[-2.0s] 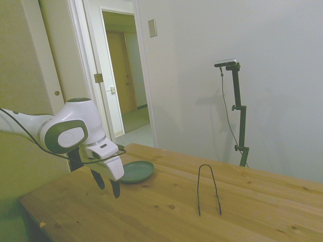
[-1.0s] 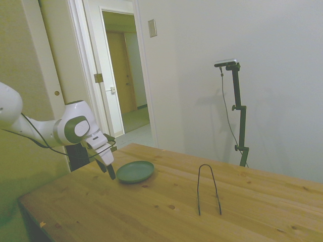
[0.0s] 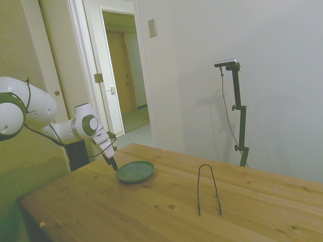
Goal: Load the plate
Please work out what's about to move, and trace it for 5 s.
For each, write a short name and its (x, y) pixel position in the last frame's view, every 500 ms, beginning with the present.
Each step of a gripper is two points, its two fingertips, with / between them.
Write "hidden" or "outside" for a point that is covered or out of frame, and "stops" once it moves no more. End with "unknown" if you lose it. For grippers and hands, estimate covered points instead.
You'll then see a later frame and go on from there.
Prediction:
green plate: (135, 172) (135, 172) (135, 172) (135, 172) (135, 172) (135, 172) (131, 175) (126, 172) (123, 164) (121, 153) (123, 146)
gripper: (116, 168)/(110, 163) (120, 165)/(115, 161) (124, 166)/(118, 164) (125, 168)/(119, 166) (124, 169)/(120, 168) (123, 169)/(121, 168) (122, 168)/(122, 168) (120, 161)/(120, 161) (117, 149)/(117, 148) (114, 136)/(114, 136) (113, 129)/(113, 129)

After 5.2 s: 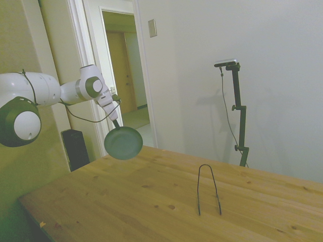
green plate: (124, 143) (138, 139) (157, 143) (161, 148) (173, 146) (187, 152) (195, 158) (204, 164) (210, 171) stops
gripper: (119, 127)/(119, 127) (132, 121)/(132, 121) (151, 123)/(151, 123) (155, 127)/(155, 127) (165, 123)/(165, 123) (179, 127)/(179, 127) (191, 130)/(191, 130) (197, 137)/(197, 137) (201, 146)/(201, 146) (203, 147)/(203, 147) (200, 145)/(200, 145)

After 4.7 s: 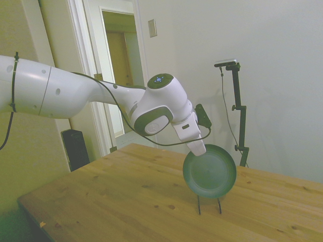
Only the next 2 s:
green plate: (209, 171) (210, 172) (210, 172) (209, 174) (206, 178)

